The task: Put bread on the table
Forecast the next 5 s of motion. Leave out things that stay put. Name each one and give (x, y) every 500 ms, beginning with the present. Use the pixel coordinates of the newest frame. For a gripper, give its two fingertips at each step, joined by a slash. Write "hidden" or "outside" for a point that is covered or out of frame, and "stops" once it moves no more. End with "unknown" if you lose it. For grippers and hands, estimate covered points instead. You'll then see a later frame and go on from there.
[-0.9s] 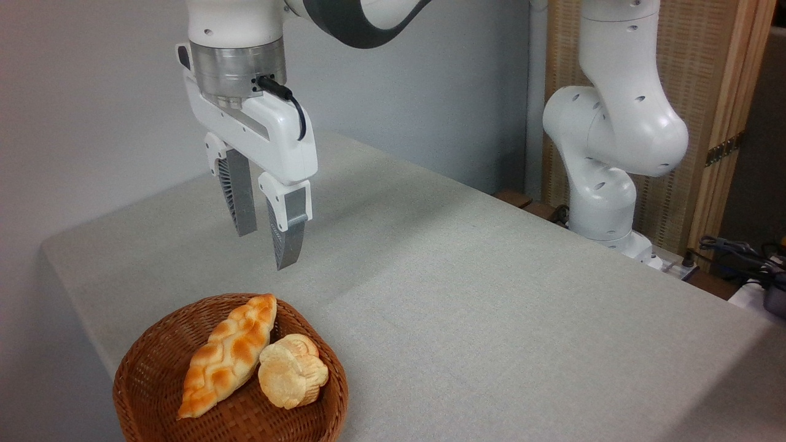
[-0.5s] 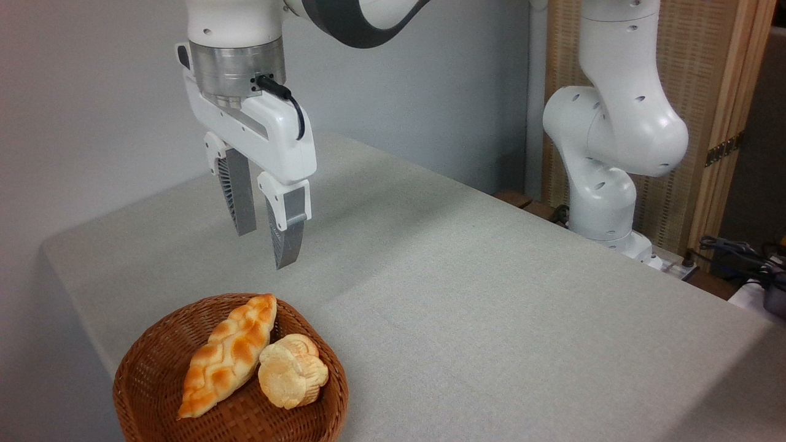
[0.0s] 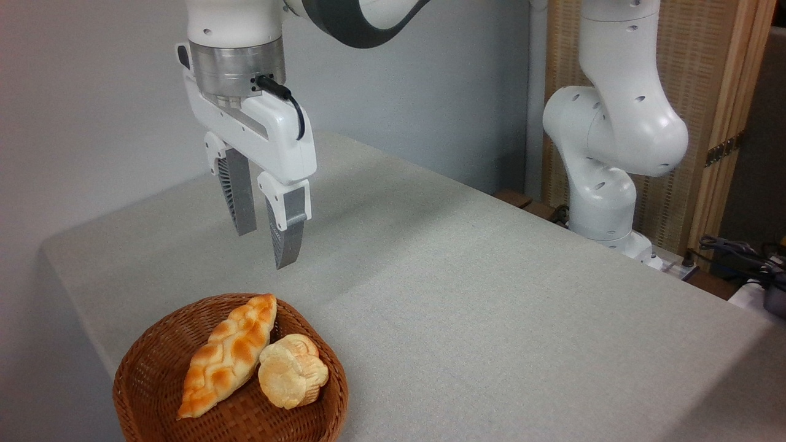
long braided bread loaf: (228, 356) (228, 356) (228, 356) (228, 356) (228, 356) (228, 356) (228, 356) (228, 358) (226, 360) (215, 346) (252, 318)
robot gripper: (247, 233)/(286, 265) (247, 233)/(286, 265) (247, 233)/(286, 265) (247, 233)/(286, 265) (235, 249)/(273, 283) (216, 280)/(255, 316) (199, 318)/(242, 352) (190, 351)/(235, 384) (207, 356)/(238, 381) (198, 339)/(224, 363) (235, 313)/(260, 335)

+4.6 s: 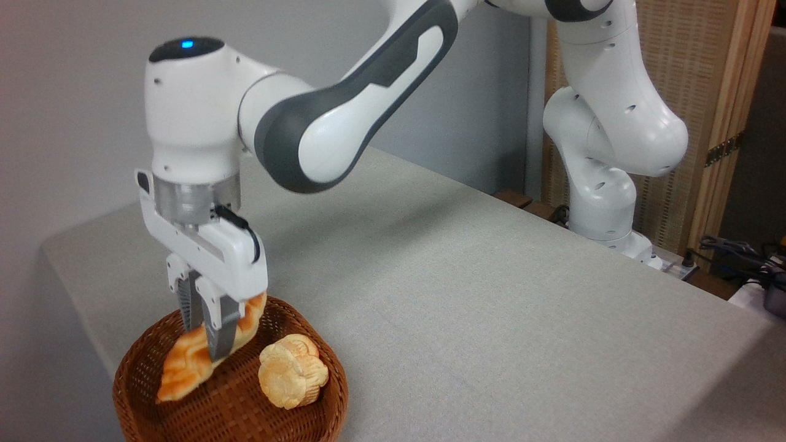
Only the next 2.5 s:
long braided bread loaf: (212, 343) (262, 312) (312, 282) (340, 268) (343, 278) (350, 291)
robot gripper: (195, 335)/(221, 359) (245, 307)/(270, 329) (294, 279)/(318, 300) (322, 266)/(346, 289) (317, 263)/(347, 290) (314, 262)/(349, 291)

